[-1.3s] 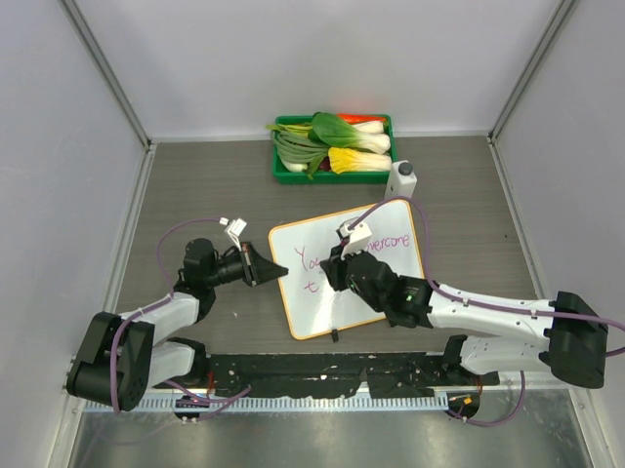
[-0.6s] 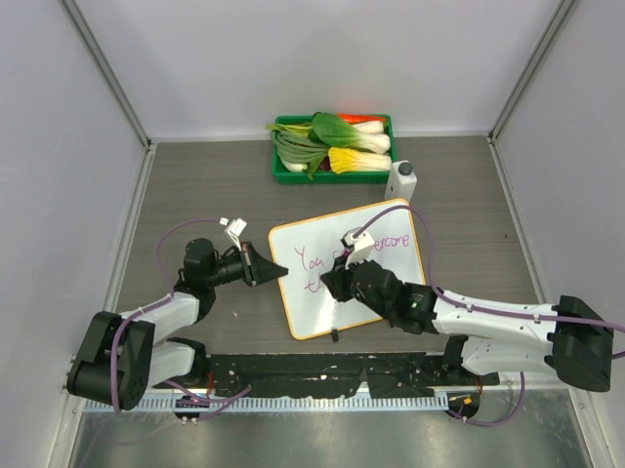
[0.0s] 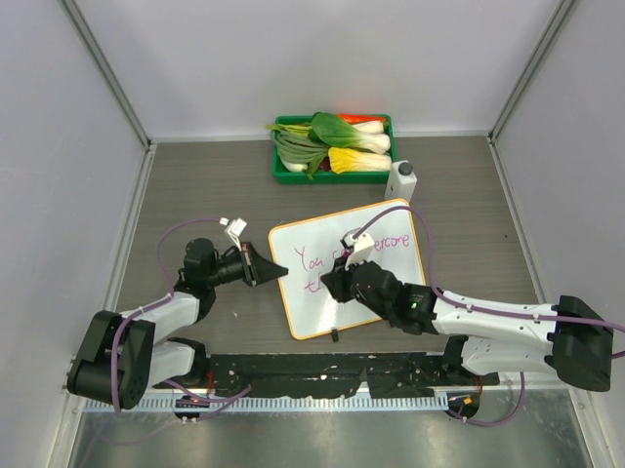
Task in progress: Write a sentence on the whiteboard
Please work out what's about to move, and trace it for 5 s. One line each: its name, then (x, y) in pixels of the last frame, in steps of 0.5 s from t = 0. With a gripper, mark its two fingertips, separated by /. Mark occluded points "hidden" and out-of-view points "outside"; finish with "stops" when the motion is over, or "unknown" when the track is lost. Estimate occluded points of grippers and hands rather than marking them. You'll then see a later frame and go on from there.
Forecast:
whiteboard marker: (334, 267) (335, 266) (337, 265) (338, 265) (341, 266) (344, 261) (343, 261) (345, 264) (347, 267) (349, 258) (346, 256)
robot's right gripper: (324, 276)/(328, 274) (326, 270)/(330, 269) (328, 269)/(333, 268) (329, 274)/(333, 272) (332, 275)/(336, 274) (334, 270)/(338, 269) (334, 268)/(338, 267) (335, 269)/(339, 268) (336, 276)/(340, 275) (336, 265)/(341, 263) (333, 261)/(338, 260)

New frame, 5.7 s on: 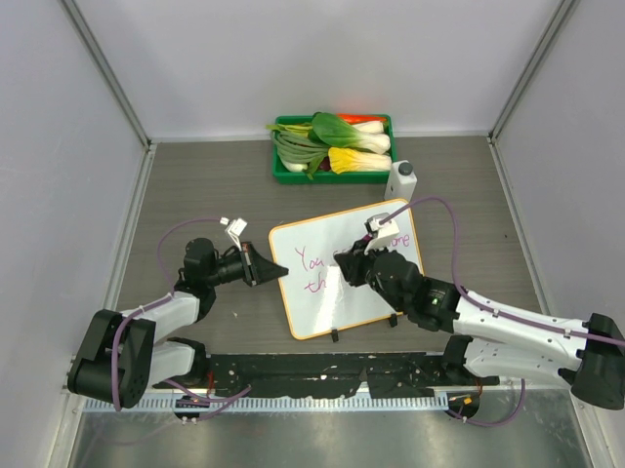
whiteboard marker: (352, 250) (353, 257) (351, 259) (351, 261) (352, 263) (357, 264) (361, 264) (365, 264) (369, 262) (373, 261) (380, 265)
robot's left gripper: (286, 270)/(286, 270) (286, 270)/(286, 270) (286, 270)/(286, 270) (286, 270)/(286, 271) (286, 270)/(287, 271) (286, 270)/(286, 271) (286, 270)/(287, 271) (286, 270)/(287, 271) (286, 270)/(287, 270) (285, 269)/(286, 269) (274, 260)/(286, 266)
robot's right gripper: (337, 256)/(341, 255) (341, 265)/(345, 264) (340, 266)/(345, 265) (340, 270)/(344, 269) (342, 272)/(347, 270) (339, 276)/(343, 274) (344, 271)/(348, 270) (350, 273)/(355, 272) (350, 274)/(355, 273) (357, 266)/(361, 265) (362, 271)/(366, 270)

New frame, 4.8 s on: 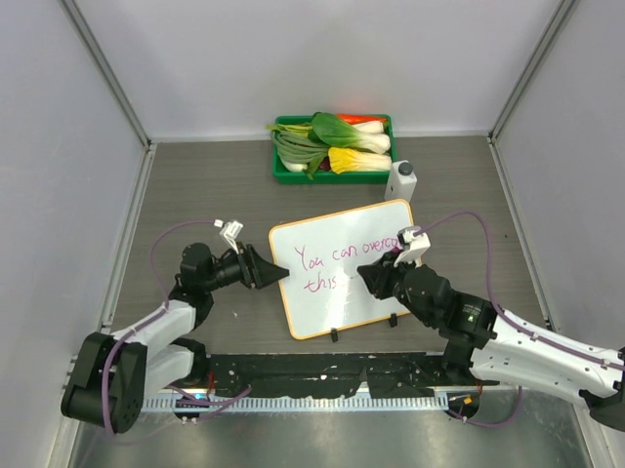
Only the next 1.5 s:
whiteboard marker: (377, 261) (387, 272) (388, 312) (395, 340)
robot's left gripper: (278, 267)/(287, 270) (259, 250)/(276, 253) (234, 238)/(256, 229) (228, 244)/(253, 231)
robot's right gripper: (360, 268)/(364, 267) (367, 279)/(371, 279) (373, 320)/(377, 321) (379, 328)/(397, 340)

